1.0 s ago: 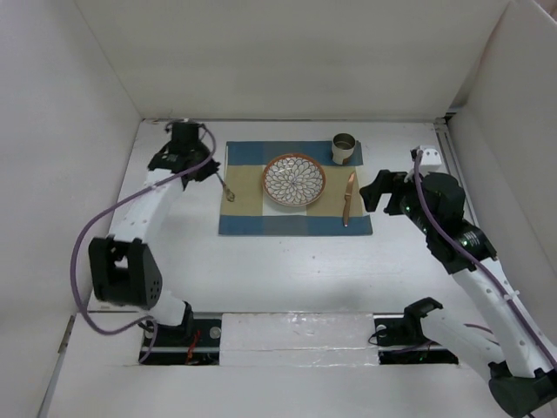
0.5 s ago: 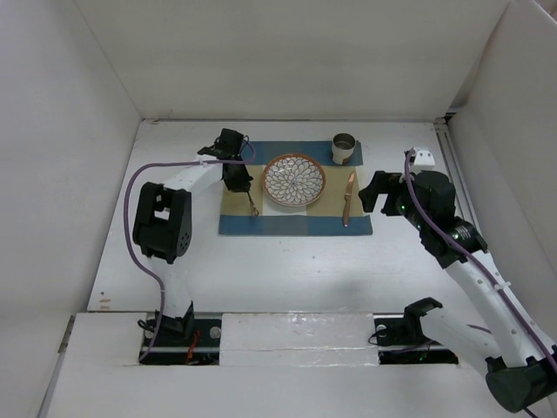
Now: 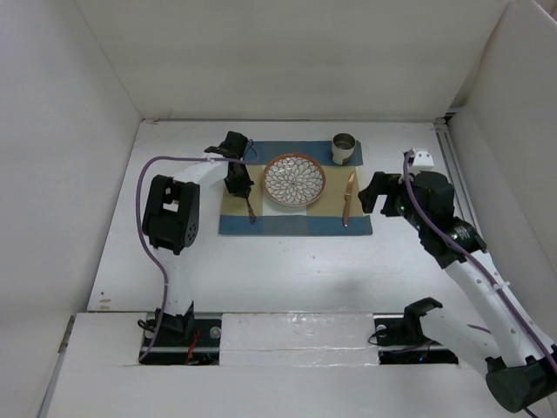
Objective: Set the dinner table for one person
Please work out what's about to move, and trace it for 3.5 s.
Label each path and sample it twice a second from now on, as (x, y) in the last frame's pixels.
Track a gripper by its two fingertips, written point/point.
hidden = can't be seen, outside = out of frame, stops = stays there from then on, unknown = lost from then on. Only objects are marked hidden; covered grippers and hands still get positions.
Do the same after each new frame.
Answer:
robot's left gripper: (246, 195)/(247, 195) (244, 197)/(245, 196) (246, 196)/(247, 196) (245, 196)/(247, 195) (240, 195)/(248, 192) (192, 170)/(221, 151) (133, 213)/(163, 188) (120, 242)/(146, 216)
robot's right gripper: (360, 192)/(390, 192) (360, 193)/(389, 192) (360, 193)/(389, 192) (359, 193)/(389, 192) (359, 193)/(389, 192) (378, 188)/(410, 190) (441, 205)/(478, 209) (463, 228)/(502, 235)

